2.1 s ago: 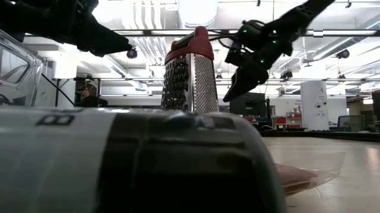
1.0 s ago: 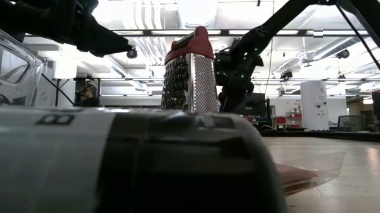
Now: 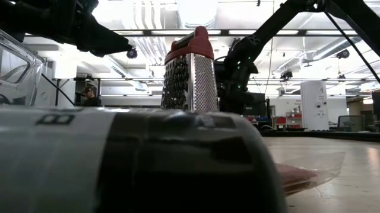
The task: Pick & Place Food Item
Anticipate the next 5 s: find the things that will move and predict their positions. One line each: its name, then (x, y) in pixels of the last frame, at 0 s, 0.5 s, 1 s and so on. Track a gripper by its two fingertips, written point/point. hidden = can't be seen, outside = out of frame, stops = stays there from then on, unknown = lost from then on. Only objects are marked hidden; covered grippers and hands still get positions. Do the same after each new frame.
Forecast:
beige round food item: hidden hidden hidden hidden hidden (226, 108) (220, 94) (216, 63) (213, 30) hidden hidden
robot's left gripper: (132, 49)/(128, 44) (132, 49)/(128, 44) (132, 49)/(128, 44) (132, 49)/(128, 44) (132, 49)/(128, 44) (132, 49)/(128, 44) (132, 49)/(128, 44) (133, 46)/(129, 41) (133, 36)/(127, 29) (132, 0)/outside outside
robot's right gripper: (223, 130)/(219, 131) (223, 131)/(220, 132) (222, 132)/(221, 132) (222, 132)/(222, 132) (220, 124)/(220, 124) (221, 107)/(221, 107) (215, 94)/(215, 94) (213, 62)/(213, 62) (212, 17)/(212, 17) outside outside

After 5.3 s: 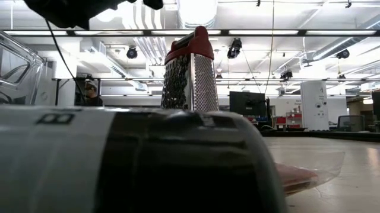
robot's left gripper: outside outside outside (145, 25)/(123, 14) (143, 25)/(121, 14) (143, 24)/(121, 13) (143, 14)/(121, 2) stops

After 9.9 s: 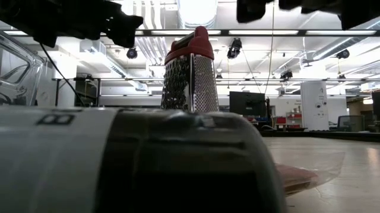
robot's left gripper: (142, 21)/(121, 9) (140, 51)/(122, 41) (130, 56)/(117, 48) (132, 64)/(127, 62) (130, 67)/(127, 68) (130, 68)/(128, 68) (128, 61)/(119, 51) (126, 51)/(112, 36) (127, 51)/(113, 37) stops
robot's right gripper: outside (218, 4)/(204, 15) (225, 22)/(210, 32) (219, 43)/(209, 48) (202, 66)/(200, 68) (227, 76)/(218, 80) (242, 54)/(229, 63) (254, 115)/(233, 111) (263, 110)/(233, 106) (221, 80)/(211, 81) (199, 137)/(199, 137)

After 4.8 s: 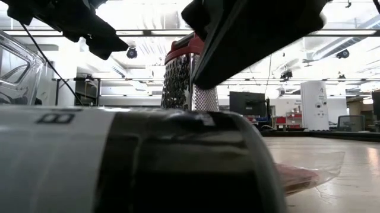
red plastic-wrapped food package: (252, 174) (258, 170) (262, 166) (260, 159) (259, 152) (258, 147) stops
robot's left gripper: (128, 49)/(115, 35) (128, 49)/(115, 35) (128, 48)/(115, 35) (128, 49)/(114, 35) (128, 48)/(115, 35) (128, 48)/(115, 34) (128, 48)/(114, 35) (122, 49)/(104, 36) stops
robot's right gripper: (203, 85)/(203, 85) (205, 153)/(204, 153) (235, 164)/(235, 164) (250, 156)/(250, 156) (270, 145)/(270, 145) (260, 122)/(260, 122) (274, 84)/(273, 84) (297, 56)/(279, 57) (308, 81)/(268, 78) (335, 143)/(299, 126) (322, 159)/(294, 138)

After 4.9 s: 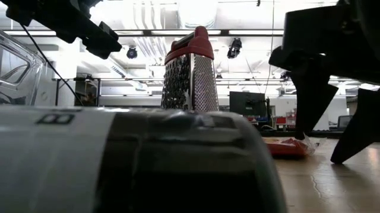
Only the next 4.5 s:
red plastic-wrapped food package: (258, 147) (241, 146) (236, 146) (226, 145) (223, 139) (205, 117) (190, 92) (178, 69) (169, 57) (167, 59)
robot's left gripper: (121, 50)/(102, 37) (121, 49)/(103, 36) (121, 49)/(103, 36) (121, 49)/(103, 36) (121, 49)/(103, 36) (121, 49)/(103, 36) (121, 49)/(103, 36) (120, 51)/(102, 39) (121, 41)/(100, 24) (138, 48)/(114, 27)
robot's right gripper: (330, 161)/(298, 141) (293, 154)/(275, 134) (281, 154)/(266, 135) (273, 149)/(270, 144) (260, 133)/(260, 133) (246, 100)/(246, 100) (211, 39)/(211, 39) (205, 29)/(205, 29) (189, 6)/(189, 6) (185, 16)/(185, 16)

